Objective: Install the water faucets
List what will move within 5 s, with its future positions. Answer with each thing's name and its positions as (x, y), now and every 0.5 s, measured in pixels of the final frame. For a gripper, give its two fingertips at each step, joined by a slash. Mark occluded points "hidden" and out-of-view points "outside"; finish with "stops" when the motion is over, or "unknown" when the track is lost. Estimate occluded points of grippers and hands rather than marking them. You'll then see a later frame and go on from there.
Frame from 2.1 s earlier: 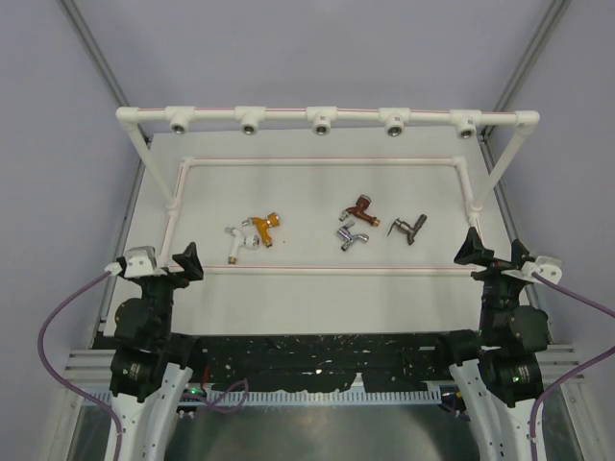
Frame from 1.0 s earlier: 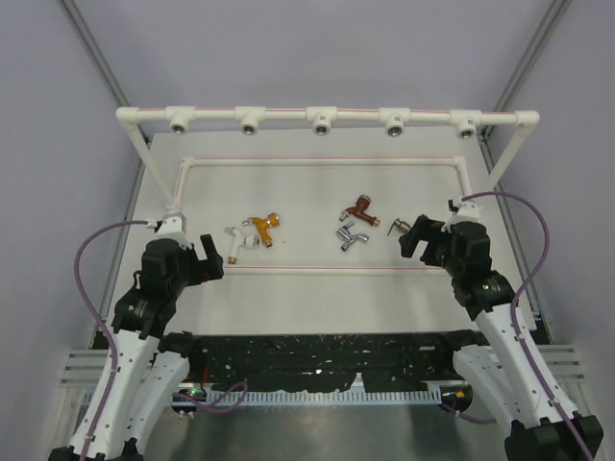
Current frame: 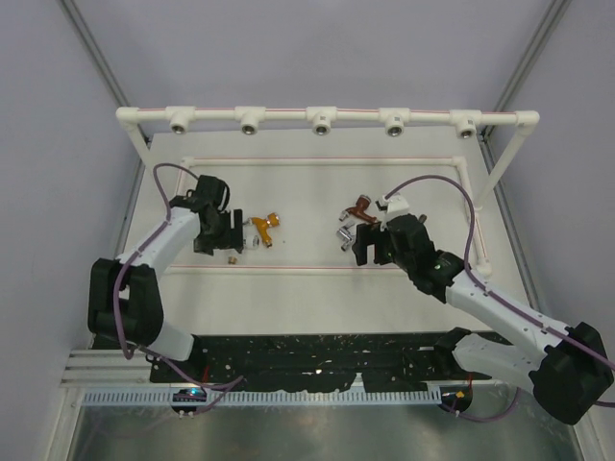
white faucet with chrome knob: (240, 244) (241, 243) (242, 242) (247, 242) (253, 235) (269, 241) (291, 260) (303, 269) (311, 265) (320, 258) (320, 257)
orange faucet: (262, 228) (262, 228) (262, 228) (268, 225) (274, 222) stops
robot's left gripper: (214, 253)/(240, 250) (222, 251)/(242, 250) (228, 248)/(244, 247) (243, 256)/(256, 257) (245, 254)/(250, 254) (272, 258)/(277, 261) (286, 287)/(289, 292) (293, 289)/(296, 294) (276, 255)/(296, 283) (290, 246)/(310, 279) (301, 239)/(318, 268)
robot's right gripper: (355, 247)/(385, 239) (357, 250)/(386, 243) (360, 245)/(390, 238) (366, 248)/(396, 242) (361, 250)/(389, 239) (332, 266)/(347, 231) (305, 281)/(307, 239) (301, 286)/(302, 255) (307, 269)/(313, 250) (317, 257)/(330, 247) (317, 256)/(330, 248)

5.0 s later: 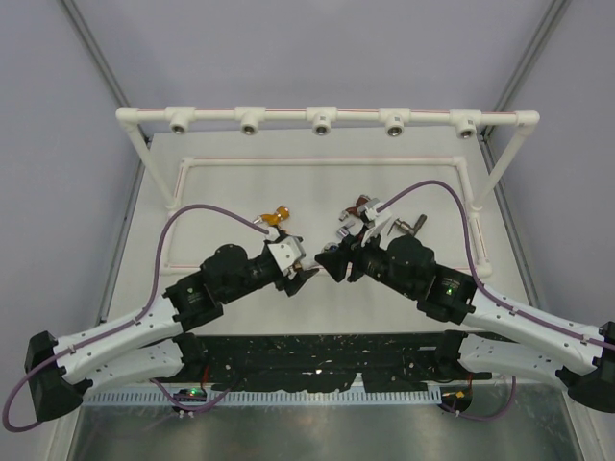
white faucet with chrome knob: (320, 256) (320, 254) (303, 255) (307, 260) (309, 258) (309, 255) (309, 253) (309, 252) (338, 232) (372, 214) (390, 209)
robot's left gripper: (302, 240)/(318, 267) (305, 251)/(310, 259) (288, 254)/(291, 261) (294, 259)/(295, 267) (297, 258)/(298, 266) (296, 255)/(297, 263) (295, 254)/(297, 261) (294, 253)/(296, 261) (253, 220)/(280, 239) (170, 177)/(212, 175) (155, 135)/(191, 132)
robot's right gripper: (317, 256)/(330, 248) (313, 258)/(336, 243) (325, 265)/(341, 230) (316, 281)/(317, 248) (307, 276)/(306, 254) (302, 273)/(302, 257) (301, 269)/(301, 255) (299, 269)/(299, 259) (321, 245)/(325, 236) (370, 223)/(378, 217) (383, 220)/(393, 215)

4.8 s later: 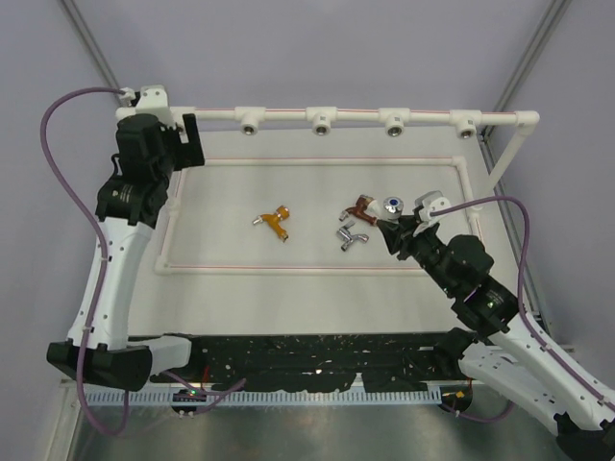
white faucet with chrome knob: (386, 211) (396, 206) (409, 193) (427, 196) (438, 201) (437, 198) (427, 182) (419, 165) (410, 153) (408, 141) (409, 135)
white PVC pipe frame with five sockets: (326, 189) (326, 189) (300, 208) (294, 212) (294, 212) (294, 212) (282, 215) (258, 208) stops
robot's left gripper: (153, 146)/(193, 142) (174, 127)/(183, 127) (140, 167)/(157, 165) (152, 138)/(199, 153) (249, 126)/(269, 164) (252, 136)/(260, 152) (238, 145)/(247, 160) (215, 141)/(226, 155) stops
robot's right gripper: (379, 221)/(389, 215) (389, 214)/(399, 209) (402, 202)/(413, 198) (418, 205)/(429, 201) (428, 210)/(439, 206) (428, 207)/(440, 203) (422, 191)/(433, 187) (420, 174)/(431, 170) (408, 159)/(419, 153) (414, 144)/(425, 138) (409, 139)/(420, 132)

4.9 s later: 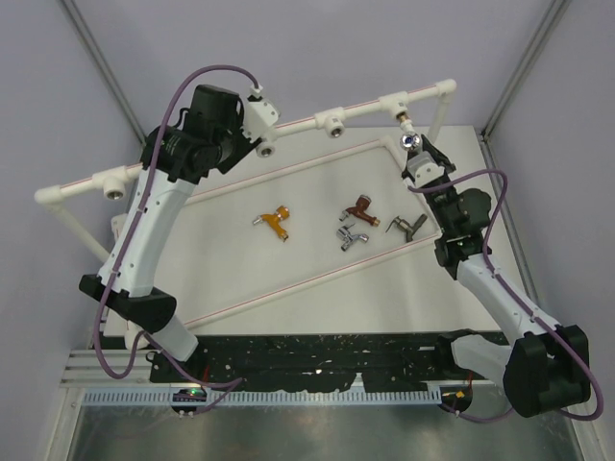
white faucet with chrome knob: (409, 135) (408, 134) (408, 136) (408, 138) (408, 135) (408, 135) (402, 134) (404, 131) (405, 127) (404, 120) (403, 115)
robot's right gripper: (410, 141)/(421, 134) (408, 136)/(418, 129) (412, 139)/(422, 132) (414, 144)/(423, 137) (414, 139)/(424, 132) (414, 138)/(422, 131) (411, 136)/(417, 128) (415, 130)/(420, 123) (415, 130)/(421, 122) (408, 127)/(416, 119) (406, 123)/(415, 115)

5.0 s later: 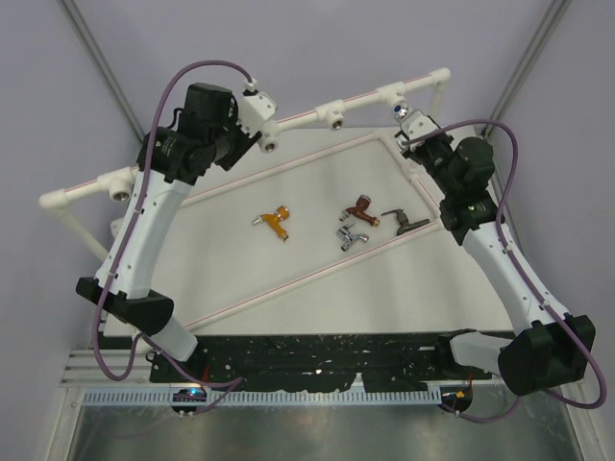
white faucet with chrome knob: (403, 114) (415, 131) (384, 174) (346, 220) (338, 241) (342, 239) (343, 237) (342, 237) (338, 236) (367, 189) (406, 152)
robot's left gripper: (224, 140)/(236, 153) (221, 138)/(249, 160) (255, 174)/(278, 215) (308, 207)/(313, 250) (325, 227)/(326, 261) (325, 243)/(326, 253) (325, 244)/(327, 254) (325, 244)/(327, 255) (323, 244)/(325, 255) (211, 184)/(249, 192) (161, 196)/(196, 182)
robot's right gripper: (405, 123)/(415, 115) (417, 136)/(428, 129) (377, 183)/(383, 172) (337, 242)/(337, 229) (336, 254)/(335, 241) (337, 253)/(336, 240) (332, 262)/(330, 239) (330, 261)/(328, 240) (329, 252)/(328, 240) (360, 197)/(367, 187) (408, 155)/(418, 148)

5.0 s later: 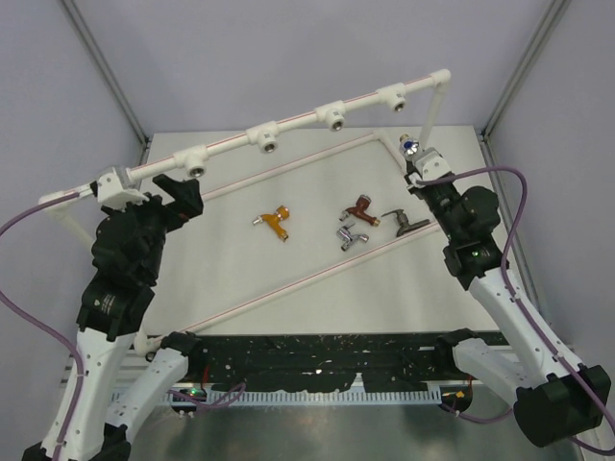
white faucet with chrome knob: (409, 149) (412, 144) (407, 143) (402, 135) (395, 133) (394, 132) (393, 130) (394, 125) (395, 119) (398, 114) (403, 109)
robot's left gripper: (160, 194)/(194, 178) (171, 179)/(182, 151) (171, 161)/(174, 147) (167, 167)/(169, 154) (162, 171)/(166, 158) (163, 171)/(168, 158) (165, 171)/(171, 158) (170, 167)/(171, 166) (171, 166)/(172, 165) (165, 170)/(171, 165) (155, 177)/(181, 166)
robot's right gripper: (407, 154)/(418, 147) (411, 147)/(422, 140) (410, 145)/(419, 138) (404, 133)/(411, 126) (400, 130)/(406, 124) (400, 126)/(405, 120) (400, 125)/(404, 118) (402, 121)/(406, 113) (399, 120)/(405, 112) (392, 118)/(402, 111) (391, 117)/(400, 113)

